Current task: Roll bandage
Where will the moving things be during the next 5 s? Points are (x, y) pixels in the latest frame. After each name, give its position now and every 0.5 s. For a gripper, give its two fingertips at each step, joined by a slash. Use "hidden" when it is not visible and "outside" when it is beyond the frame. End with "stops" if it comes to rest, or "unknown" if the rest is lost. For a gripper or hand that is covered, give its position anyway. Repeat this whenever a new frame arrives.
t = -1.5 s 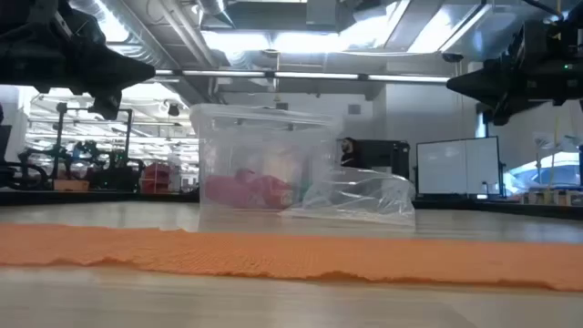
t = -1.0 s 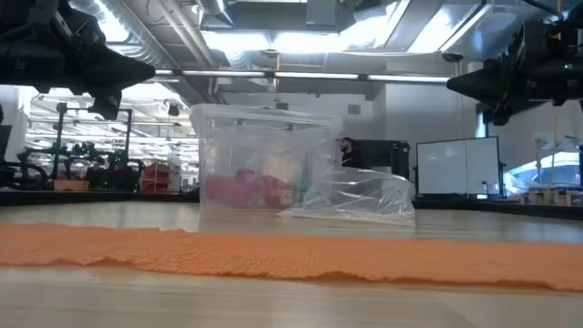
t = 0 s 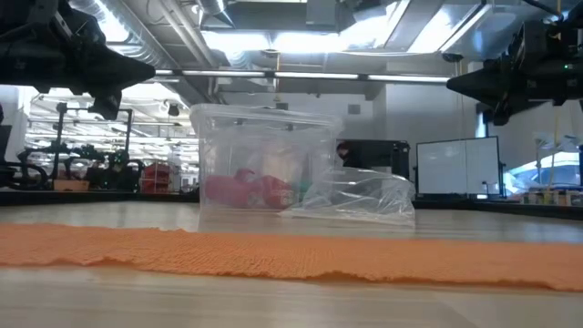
orange bandage: (301, 255) (301, 255) (301, 255) (301, 255) (301, 255) (301, 255) (301, 255) (301, 255) (323, 252) (337, 242) (311, 210)
robot's left gripper: (153, 75)/(153, 74) (153, 75)/(153, 74) (153, 75)/(153, 74) (153, 51)/(153, 50) (153, 50)/(153, 49) (154, 67)/(153, 66) (154, 67)/(153, 66) (154, 68)/(154, 67) (155, 69)/(155, 68) (154, 48)/(154, 47) outside
robot's right gripper: (446, 85)/(446, 85) (447, 83)/(447, 83) (449, 73)/(449, 74) outside outside (576, 4)/(575, 5) outside outside outside outside/(579, 72) (396, 79)/(395, 76)

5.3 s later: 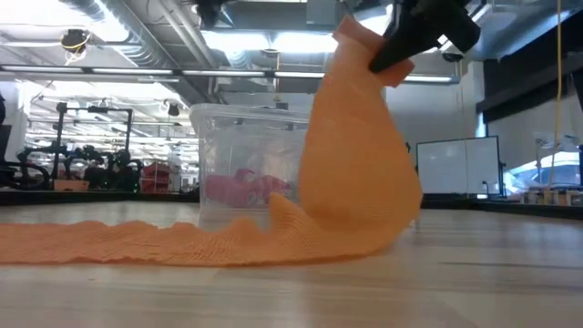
orange bandage: (296, 191) (296, 189) (296, 189) (296, 187) (278, 161) (181, 157) (216, 128) (246, 130) (257, 129) (254, 128) (267, 128)
robot's left gripper: outside (322, 31)/(326, 16) (328, 35)/(333, 21) (335, 41)/(337, 33) (329, 9)/(329, 9) outside outside outside outside outside outside
robot's right gripper: (371, 69)/(370, 67) (365, 66)/(364, 63) (364, 66)/(363, 64) (356, 60)/(356, 58) (375, 18)/(372, 15) outside outside outside outside/(344, 14) outside/(315, 0) outside

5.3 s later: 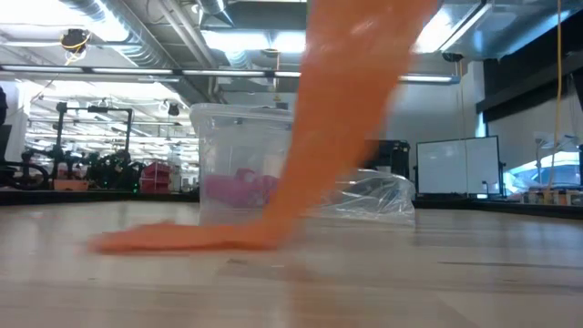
orange bandage: (319, 124) (448, 98) (483, 23) (367, 73) (357, 89) (357, 109) (369, 98) (390, 91) (399, 123) (394, 125) (382, 122)
robot's left gripper: outside outside outside outside (347, 23)/(347, 23) (340, 41)/(340, 41) (349, 26)/(349, 26) outside (357, 20)/(357, 19) (357, 29)/(357, 28) (357, 26)/(358, 25)
robot's right gripper: outside outside outside outside outside outside outside (352, 5)/(357, 10) (350, 45)/(353, 67) (364, 15)/(365, 43) outside/(414, 31)

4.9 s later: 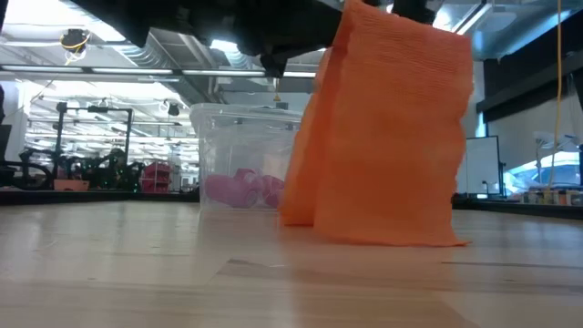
orange bandage: (383, 128) (381, 98) (387, 89) (382, 93) (379, 94) (383, 87) (385, 78) (388, 69) (387, 70) (384, 73) (380, 101)
robot's left gripper: (357, 31)/(357, 30) outside outside outside outside outside (349, 12)/(349, 12) outside outside outside outside
robot's right gripper: (393, 11)/(389, 42) (476, 15)/(445, 48) (473, 28)/(441, 61) (441, 27)/(429, 43) (438, 61)/(431, 74) (433, 64)/(428, 70) outside (370, 3)/(371, 4) (396, 11)/(392, 32) (403, 4)/(406, 23) (459, 31)/(457, 66)

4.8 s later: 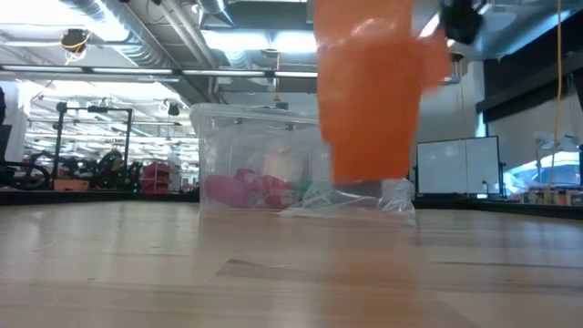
orange bandage: (373, 84) (390, 126) (370, 129) (366, 129) (361, 128) (359, 128) (359, 128) (358, 124) (361, 120) (365, 117) (373, 116)
robot's right gripper: outside/(432, 35) outside/(427, 18) (412, 31)/(406, 49) (370, 88)/(372, 99) (366, 92)/(368, 103) (369, 100)/(371, 111) (371, 104)/(373, 114) (374, 109)/(375, 118) (378, 117)/(379, 124) (371, 79)/(372, 91) (377, 58)/(371, 73)

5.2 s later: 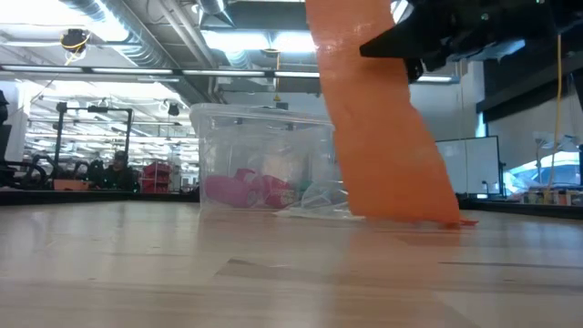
orange bandage: (379, 118) (383, 116) (421, 104) (511, 103) (419, 11) (389, 7) (373, 11) (346, 47) (351, 114) (348, 124) (341, 106)
robot's left gripper: outside outside outside outside outside outside outside outside (328, 50)/(328, 50) (331, 29)/(331, 28) outside
robot's right gripper: (359, 52)/(353, 70) (358, 58)/(357, 59) outside outside outside outside outside (316, 74)/(321, 87) (328, 109)/(343, 134) (367, 46)/(372, 86) (431, 19)/(420, 37)

